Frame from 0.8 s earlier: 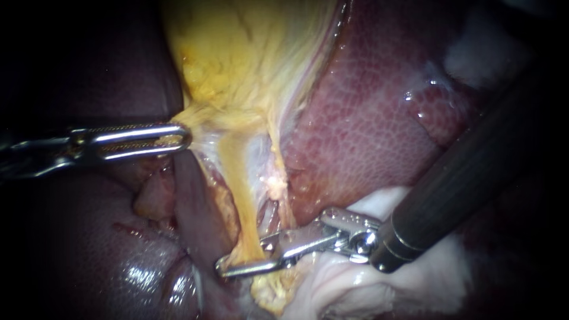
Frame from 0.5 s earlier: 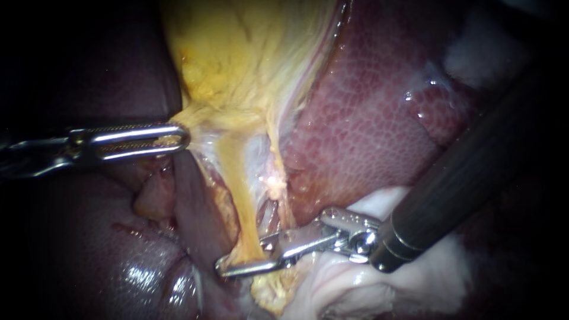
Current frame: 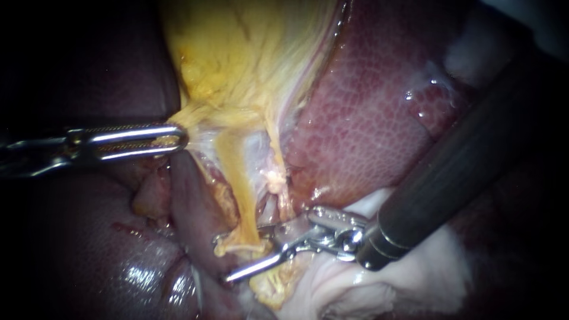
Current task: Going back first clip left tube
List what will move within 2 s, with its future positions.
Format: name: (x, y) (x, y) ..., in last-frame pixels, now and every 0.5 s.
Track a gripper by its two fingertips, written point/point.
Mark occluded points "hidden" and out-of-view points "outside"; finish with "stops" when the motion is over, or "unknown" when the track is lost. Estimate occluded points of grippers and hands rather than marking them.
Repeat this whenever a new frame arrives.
yellow gallbladder with ducts: (251, 76) (252, 75) (257, 77) (263, 79) (269, 82)
small pale surgical clip: (240, 247) (250, 236) (255, 241) (259, 247) (264, 252)
left gripper: (186, 135)/(185, 141) (184, 138)/(183, 144) (199, 141)/(199, 148) (215, 145)/(215, 152) (230, 148)/(230, 156)
right gripper: (214, 240)/(227, 279) (223, 222)/(235, 260) (261, 203)/(273, 245) (300, 184)/(311, 230) (338, 165)/(349, 215)

